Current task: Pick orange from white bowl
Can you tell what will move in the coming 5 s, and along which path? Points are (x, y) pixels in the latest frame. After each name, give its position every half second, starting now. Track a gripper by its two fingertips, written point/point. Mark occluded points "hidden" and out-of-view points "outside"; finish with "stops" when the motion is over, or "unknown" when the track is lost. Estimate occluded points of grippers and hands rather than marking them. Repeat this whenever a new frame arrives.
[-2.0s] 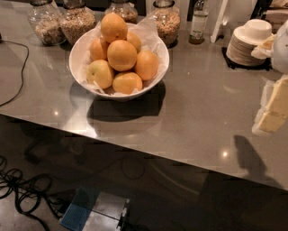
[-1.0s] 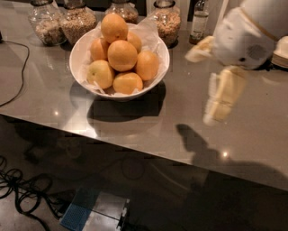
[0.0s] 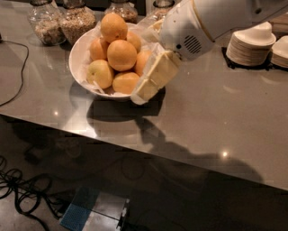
robot gripper: (136, 101)/(140, 34) (127, 89)/(139, 23) (122, 83)/(140, 17) (109, 51)/(128, 8) (96, 19)/(115, 0) (90, 17)/(110, 0) (87, 18)/(106, 0) (87, 22)/(105, 1) (90, 34)/(107, 5) (87, 40)/(105, 13) (85, 42)/(104, 16)

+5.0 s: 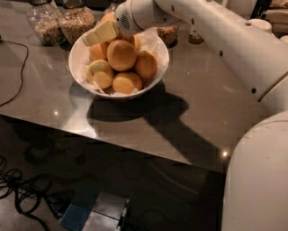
orange: (113, 28) (111, 28) (109, 28) (110, 28) (110, 28) (110, 28) (112, 28) (111, 22) (107, 5) (105, 5) (98, 3)
robot gripper: (85, 42)/(104, 16) (88, 39)/(102, 18) (92, 36)/(101, 21) (94, 35)/(102, 22) (96, 34)/(103, 23) (96, 34)/(103, 23) (97, 34)/(104, 22) (95, 27)/(103, 16) (87, 7)/(96, 0) (84, 6)/(93, 0) (73, 4)/(83, 0)

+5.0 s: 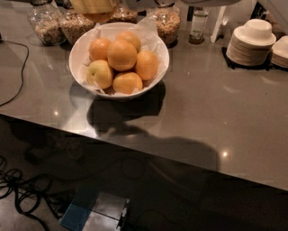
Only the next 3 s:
orange: (98, 3) (87, 9) (85, 24) (87, 43) (88, 49) (89, 57) (98, 71)
robot gripper: (73, 4)/(83, 0) (57, 12)/(68, 3) (52, 28)/(64, 14) (54, 46)/(67, 31) (54, 52)/(67, 37) (57, 60)/(69, 44) (71, 76)/(80, 57)

